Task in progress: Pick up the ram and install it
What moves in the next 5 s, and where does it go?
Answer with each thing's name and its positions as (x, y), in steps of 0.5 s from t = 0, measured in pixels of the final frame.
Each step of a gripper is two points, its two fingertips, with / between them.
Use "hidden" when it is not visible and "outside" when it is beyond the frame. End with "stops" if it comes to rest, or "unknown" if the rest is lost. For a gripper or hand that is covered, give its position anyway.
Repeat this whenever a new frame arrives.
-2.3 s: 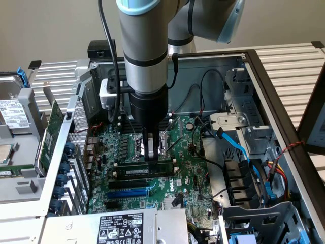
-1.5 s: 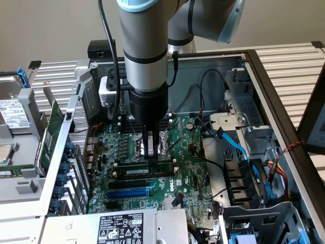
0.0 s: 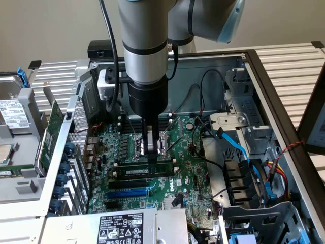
black robot gripper: (152, 164)/(152, 160) (152, 163)/(151, 159) (151, 163)/(151, 159) (150, 163)/(149, 159) (148, 162)/(148, 159) (147, 162)/(146, 159) (146, 163)/(146, 160) stops

